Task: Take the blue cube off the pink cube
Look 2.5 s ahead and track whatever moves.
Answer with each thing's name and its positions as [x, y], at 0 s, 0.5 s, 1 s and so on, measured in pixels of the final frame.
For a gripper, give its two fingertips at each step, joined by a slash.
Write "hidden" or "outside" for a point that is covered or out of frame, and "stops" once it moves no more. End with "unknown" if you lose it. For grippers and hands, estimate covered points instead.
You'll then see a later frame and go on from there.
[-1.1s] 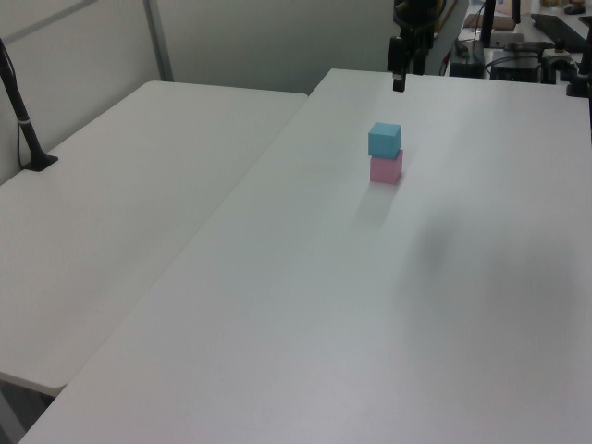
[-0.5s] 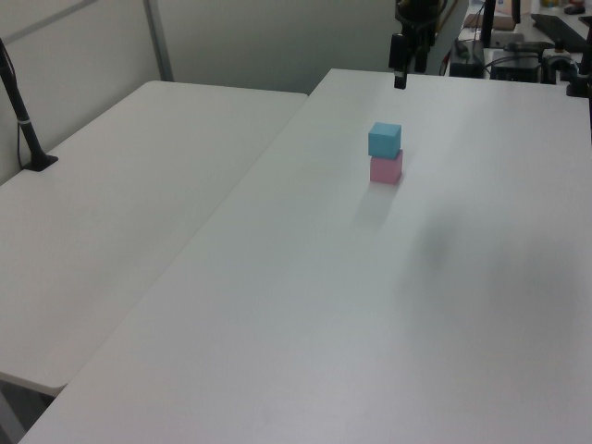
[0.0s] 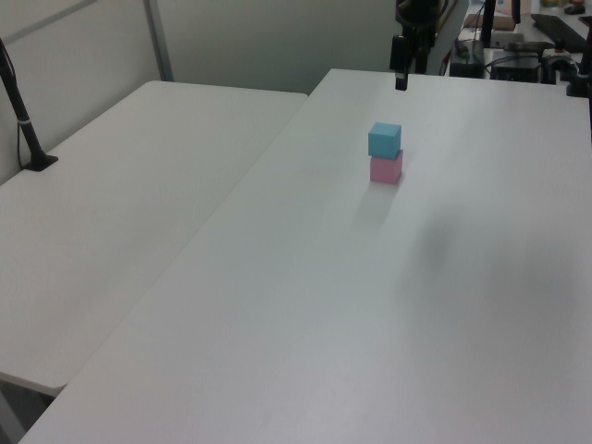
blue cube: [385, 141] [385, 141] [384, 141] [382, 144] [362, 175] [357, 203]
gripper: [419, 75]/[402, 90] [410, 89]/[395, 107] [398, 123]/[386, 144] [392, 135]/[384, 148] [370, 165]/[363, 179] [366, 194]/[357, 212]

